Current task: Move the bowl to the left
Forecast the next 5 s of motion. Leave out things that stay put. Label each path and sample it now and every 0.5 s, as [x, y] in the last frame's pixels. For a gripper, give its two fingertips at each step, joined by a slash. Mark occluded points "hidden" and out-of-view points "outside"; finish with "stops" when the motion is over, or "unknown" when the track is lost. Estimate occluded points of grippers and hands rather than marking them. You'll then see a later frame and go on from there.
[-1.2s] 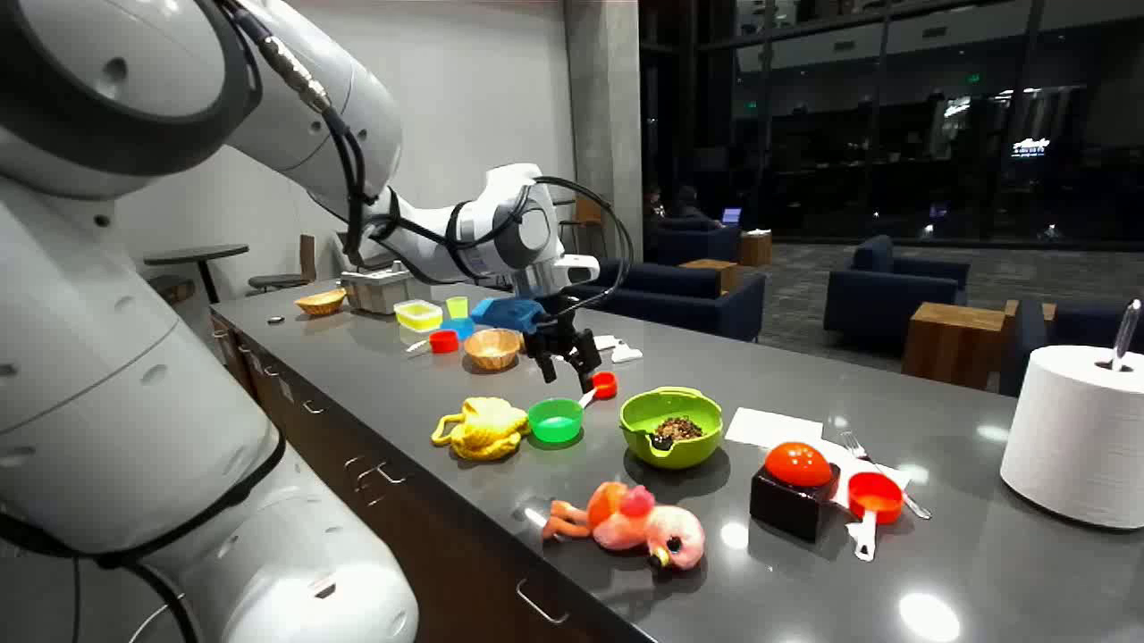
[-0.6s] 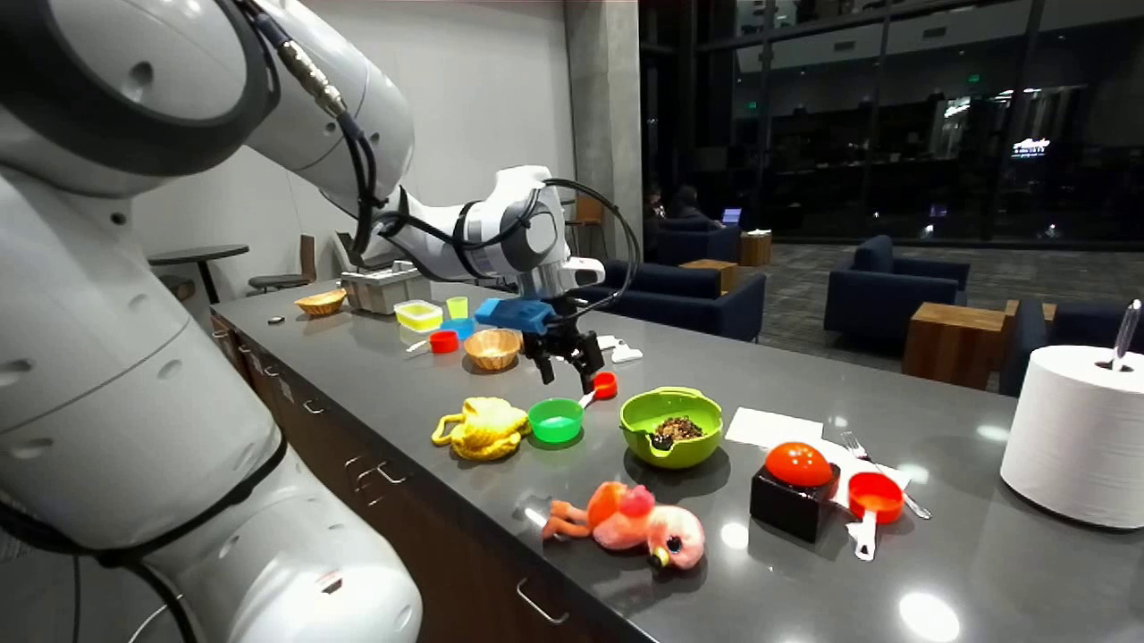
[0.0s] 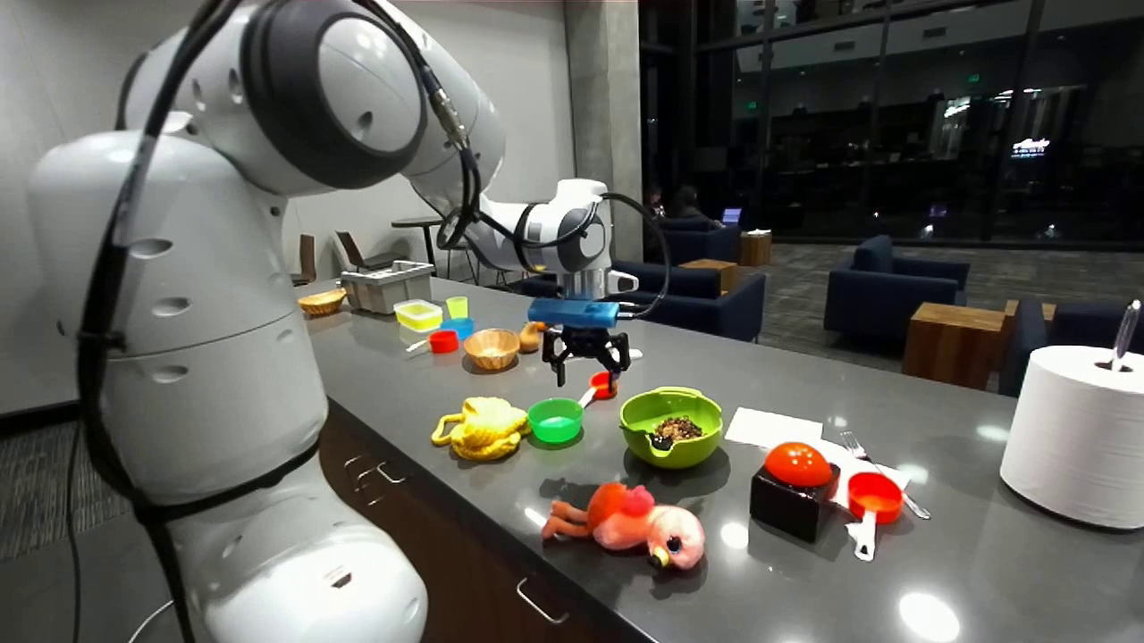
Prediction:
lime green bowl: [672, 429] [672, 429] [672, 429] [672, 429] [672, 429] [672, 428] [672, 427] [665, 416] [656, 400] [614, 397] [586, 415]
gripper: [610, 392]/[564, 386] [637, 390]/[592, 388] [651, 400]/[607, 396] [648, 417]/[605, 408] [641, 428]/[608, 420] [626, 427]/[619, 425] [628, 419]/[623, 418] [618, 403]/[615, 403] [610, 390]/[608, 389] [575, 380]/[573, 380] [524, 401]/[522, 401]

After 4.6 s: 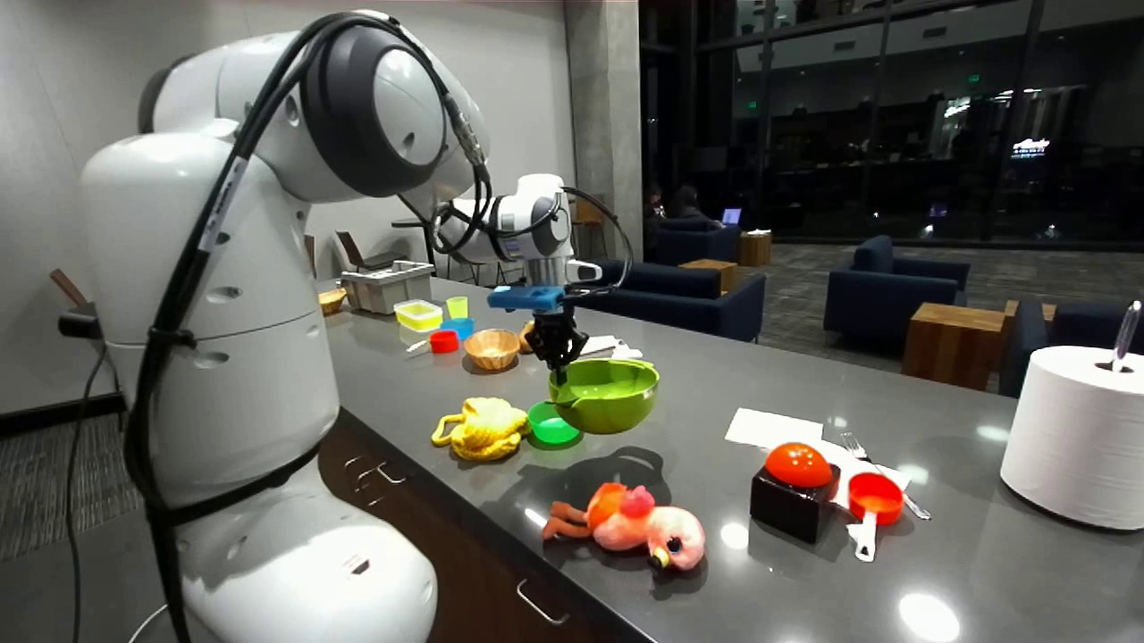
lime green bowl: [604, 397] [582, 419] [560, 442] [543, 459] [538, 461] stops
gripper: [563, 383]/[561, 382] [519, 407]/[517, 406] [509, 430]/[507, 430] [501, 440]/[499, 439] [499, 442]/[497, 441] [504, 443]/[491, 439] [515, 439]/[482, 429] [530, 416]/[491, 407] [552, 390]/[514, 381] [584, 373]/[546, 364] [606, 360]/[569, 350]

